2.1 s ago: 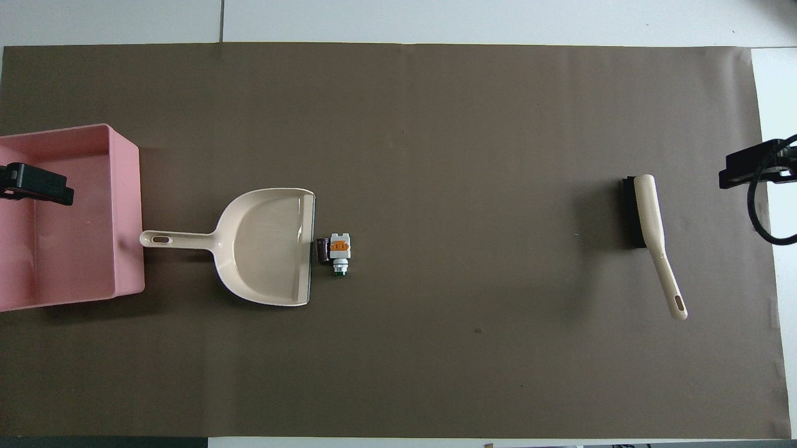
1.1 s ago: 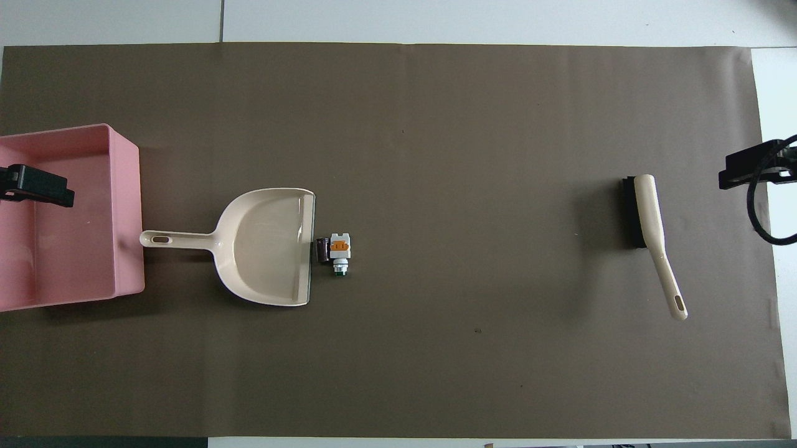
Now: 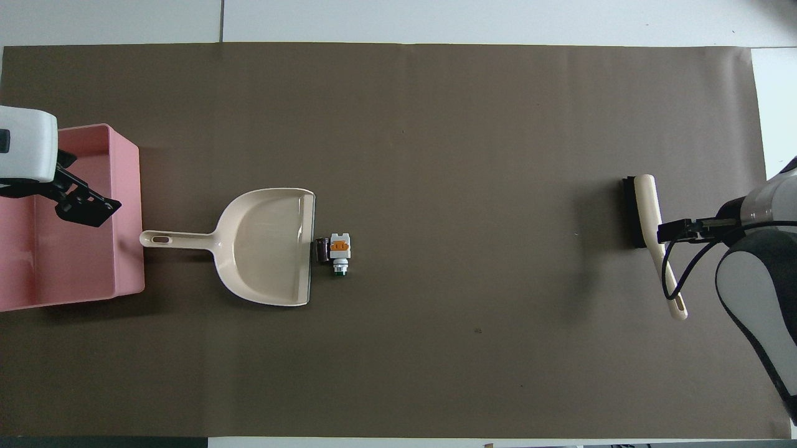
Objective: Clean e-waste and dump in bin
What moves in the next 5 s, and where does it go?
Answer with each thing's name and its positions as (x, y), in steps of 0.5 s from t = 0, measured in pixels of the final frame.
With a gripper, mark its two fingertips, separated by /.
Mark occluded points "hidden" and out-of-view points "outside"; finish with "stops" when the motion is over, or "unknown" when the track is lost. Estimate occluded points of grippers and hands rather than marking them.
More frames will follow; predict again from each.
beige dustpan: (253, 246) (253, 246) (253, 246) (253, 246) (252, 245) (249, 241) (237, 231) (239, 243) (250, 245) stops
beige hand brush with black bristles: (650, 236) (650, 236) (650, 236) (650, 236) (652, 231) (650, 218) (598, 201) (492, 237) (441, 272) (394, 275) (332, 292)
white push-button switch: (340, 253) (340, 253) (340, 253) (340, 253) (340, 253) (340, 253) (340, 253) (340, 253) (340, 253) (340, 253) (311, 267)
small black capacitor: (323, 250) (323, 250) (323, 250) (323, 250) (323, 250) (323, 250) (323, 250) (323, 250) (323, 250) (323, 250) (294, 258)
robot's left gripper: (107, 204)/(64, 160) (143, 228)/(128, 179) (173, 253)/(171, 210) (185, 259)/(183, 218) (197, 262)/(194, 225) (195, 248)/(193, 233) (173, 235)/(173, 218) (176, 245)/(177, 228) (192, 251)/(192, 235) stops
robot's right gripper: (715, 235)/(662, 236) (693, 259)/(646, 260) (690, 268)/(645, 267) (682, 269)/(644, 268) (664, 268)/(652, 268) (666, 247)/(653, 247) (601, 235)/(587, 234) (500, 272)/(486, 274) (455, 304)/(441, 305) (408, 299)/(395, 301) (343, 316)/(330, 318)

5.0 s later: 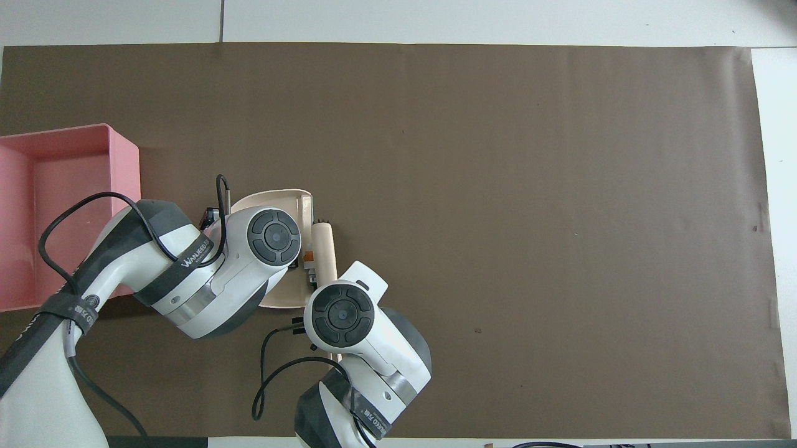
beige dustpan: (253, 248) (257, 249) (254, 245) (180, 215) (64, 194) (6, 207) (9, 208) (10, 217) (11, 209) (76, 212) (190, 237)
beige hand brush with black bristles: (329, 292) (284, 284) (332, 294) (511, 251) (669, 211) (678, 224) (654, 232) (655, 236) (651, 238) stops
white push-button switch: (310, 268) hidden (280, 260) (208, 233) (96, 212) (17, 227) (23, 224) hidden hidden hidden hidden
small black capacitor: (293, 259) hidden hidden (167, 229) (65, 210) hidden (7, 210) (77, 230) (78, 235) hidden hidden
robot's left gripper: (196, 255)/(196, 239) (202, 255)/(202, 239) (198, 247)/(198, 231) (117, 223)/(116, 205) outside outside outside outside outside outside (131, 237)/(135, 219)
robot's right gripper: (340, 318)/(327, 320) (288, 314)/(274, 314) (344, 333)/(329, 334) (532, 291)/(515, 290) (690, 245)/(674, 246) (693, 258)/(680, 259) (666, 266)/(654, 266) (668, 268)/(656, 268) (663, 269)/(651, 269) (658, 269)/(646, 269) (671, 257)/(638, 257)

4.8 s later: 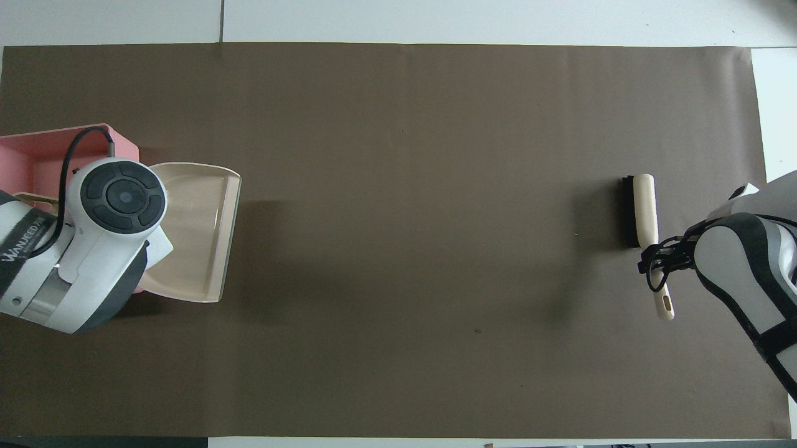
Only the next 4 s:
beige dustpan: (169, 229) (222, 250) (255, 265) stops
robot's left gripper: (87, 223)/(91, 204) (173, 250)/(176, 233) (193, 260)/(196, 244) (183, 261)/(188, 222) (122, 268)/(105, 218) (132, 268)/(78, 250) (78, 199)/(12, 201) (47, 192)/outside (52, 204)/outside
robot's right gripper: (662, 267)/(642, 266) (690, 224)/(642, 226) (736, 176)/(679, 176) outside/(763, 164) outside/(753, 164) outside/(736, 165) outside/(731, 172) outside/(729, 176) outside/(726, 177)

